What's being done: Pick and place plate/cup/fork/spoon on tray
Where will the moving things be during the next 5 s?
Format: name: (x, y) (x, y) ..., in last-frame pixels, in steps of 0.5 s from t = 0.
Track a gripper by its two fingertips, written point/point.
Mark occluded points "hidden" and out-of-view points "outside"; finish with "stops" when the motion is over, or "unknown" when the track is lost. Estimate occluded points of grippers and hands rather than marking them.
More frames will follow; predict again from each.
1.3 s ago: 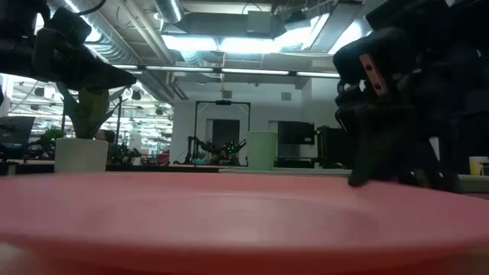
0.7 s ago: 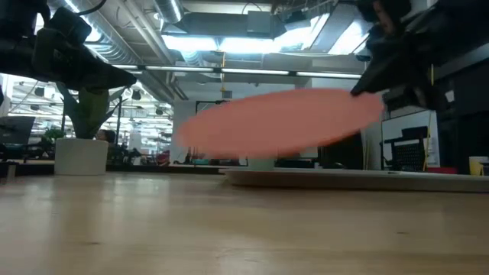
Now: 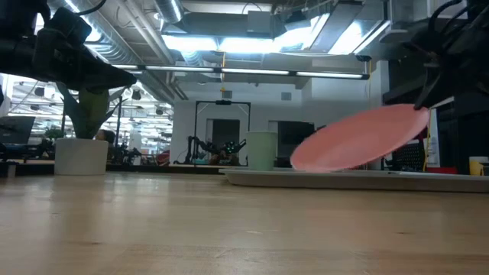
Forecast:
pink plate: (360, 138) (364, 143) (361, 144) (354, 149) (349, 157) (344, 169) stops
robot's right gripper: (417, 110)/(417, 110) (416, 115)/(418, 116) (409, 111)/(411, 112) (404, 124)/(406, 124) (397, 124)/(399, 125) (391, 126)/(399, 128) (362, 118)/(368, 120) (336, 55)/(330, 61) (375, 72)/(368, 77) (382, 82)/(377, 87) (391, 66)/(385, 71)

